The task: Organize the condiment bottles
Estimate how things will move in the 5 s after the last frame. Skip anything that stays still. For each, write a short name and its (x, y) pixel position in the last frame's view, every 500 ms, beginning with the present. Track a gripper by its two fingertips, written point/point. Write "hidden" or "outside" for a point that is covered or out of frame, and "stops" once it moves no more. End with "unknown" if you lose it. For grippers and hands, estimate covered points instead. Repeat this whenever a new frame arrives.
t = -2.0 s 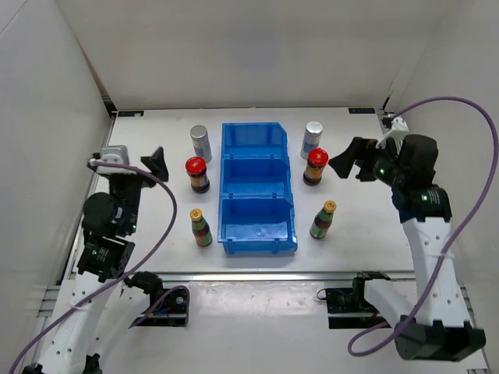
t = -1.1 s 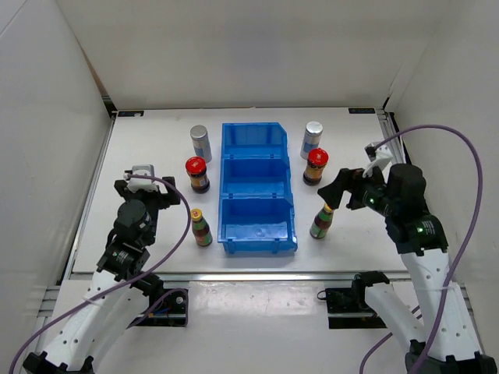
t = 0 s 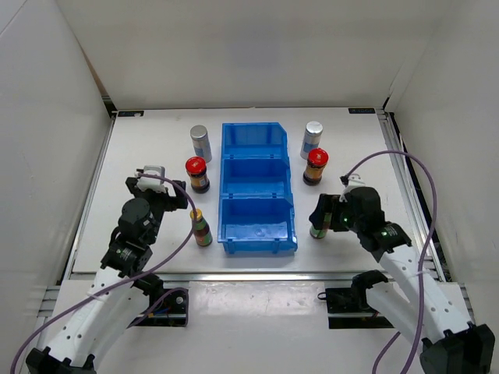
yellow-capped sauce bottle: (323, 220) (321, 218) (323, 216) (306, 207) (279, 213) (271, 214) stops
yellow-capped sauce bottle: (200, 228) (200, 228) (200, 228) (200, 228) (200, 228) (200, 228) (200, 228) (201, 228) (202, 228) (197, 214) (215, 194)
robot's left gripper: (154, 179)/(183, 181) (152, 180)/(182, 181) (152, 181)/(182, 182) (152, 181)/(181, 182) (152, 181)/(181, 182) (151, 182)/(180, 183) (177, 185)/(201, 195) (195, 205)/(217, 211) (196, 207)/(214, 210) (192, 199)/(202, 201) (207, 161)/(218, 165)
robot's right gripper: (310, 217)/(335, 217) (309, 217)/(329, 216) (316, 217)/(333, 215) (294, 207)/(309, 201) (266, 215)/(280, 207) (256, 212)/(279, 199) (268, 187)/(297, 175) (272, 194)/(300, 183) (274, 196)/(302, 185) (278, 196)/(306, 186) (285, 194)/(314, 185)

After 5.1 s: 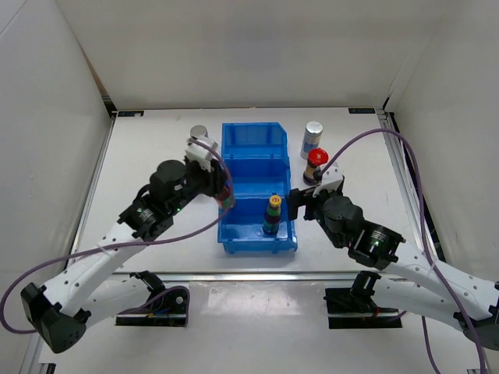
yellow-capped sauce bottle: (222, 190) (234, 217) stops
red-lidded jar: (315, 167) (315, 167) (315, 167) (315, 167) (315, 167) (314, 167) (304, 158) (286, 150) (273, 170) stops
robot's left gripper: (220, 166)/(230, 171) (240, 197)/(249, 204) (232, 181)/(255, 196) (169, 150)/(203, 158) (151, 187)/(181, 190) (149, 187)/(180, 189) (147, 187)/(177, 188) (147, 187)/(178, 188) (146, 186)/(177, 187) (150, 186)/(180, 187) (176, 143)/(203, 144)
robot's right gripper: (286, 195)/(316, 186) (295, 197)/(325, 189) (299, 199)/(329, 192) (317, 170)/(348, 169) (310, 143)/(336, 143) (301, 159)/(326, 159) (307, 163)/(326, 162) (273, 145)/(292, 138) (262, 171)/(279, 163) (260, 158)/(284, 147) (285, 161)/(313, 151)

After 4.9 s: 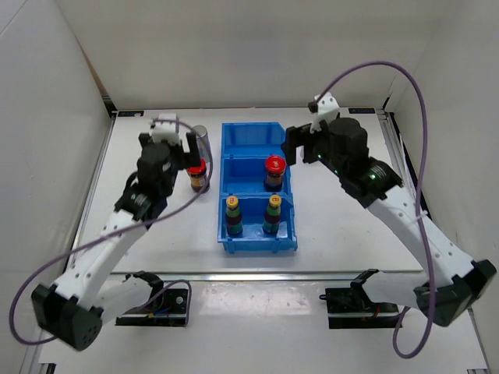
red-lidded jar: (198, 175) (198, 175) (198, 175) (207, 173) (230, 168) (238, 174) stops
robot's left gripper: (165, 143)/(195, 144) (185, 160)/(209, 161) (188, 166)/(207, 166) (189, 145)/(210, 147) (224, 137)/(244, 143) (228, 163)/(247, 168) (215, 134)/(240, 143) (159, 177)/(187, 181) (153, 171)/(183, 173) stops
robot's right gripper: (282, 145)/(310, 135) (291, 180)/(318, 170) (292, 181)/(319, 171) (293, 183)/(320, 173) (297, 184)/(324, 174) (298, 183)/(326, 174) (308, 165)/(338, 161) (309, 121)/(336, 122) (300, 142)/(322, 141) (308, 124)/(318, 123) (297, 122)/(322, 119)

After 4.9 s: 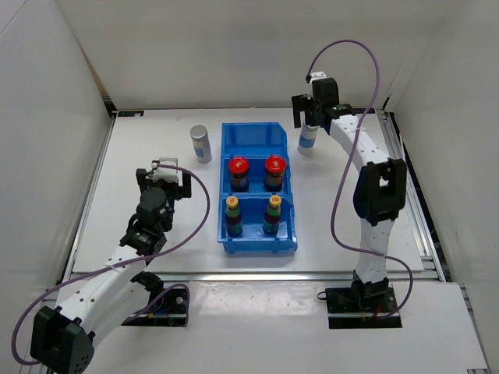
silver-topped shaker with blue label: (309, 136) (309, 135) (304, 119) (268, 126) (269, 137) (272, 140) stops
silver-topped shaker with blue label: (201, 144) (201, 144) (201, 144) (201, 144) (201, 144) (201, 144) (201, 144) (201, 144) (201, 146) (240, 119) (239, 134)
robot's left gripper: (154, 170)/(183, 172) (154, 170)/(183, 172) (155, 170)/(184, 172) (156, 171)/(185, 173) (156, 171)/(185, 173) (156, 141)/(186, 141) (191, 119)/(215, 119) (193, 133)/(215, 133) (192, 134)/(209, 134) (230, 107)/(248, 111) (230, 133)/(251, 138)
robot's right gripper: (298, 121)/(323, 118) (302, 130)/(320, 128) (305, 120)/(321, 119) (257, 120)/(272, 113) (257, 137)/(278, 128) (280, 122)/(307, 116) (289, 183)/(311, 175) (300, 203)/(322, 191) (299, 204)/(321, 193) (299, 208)/(321, 198) (304, 212)/(327, 202)

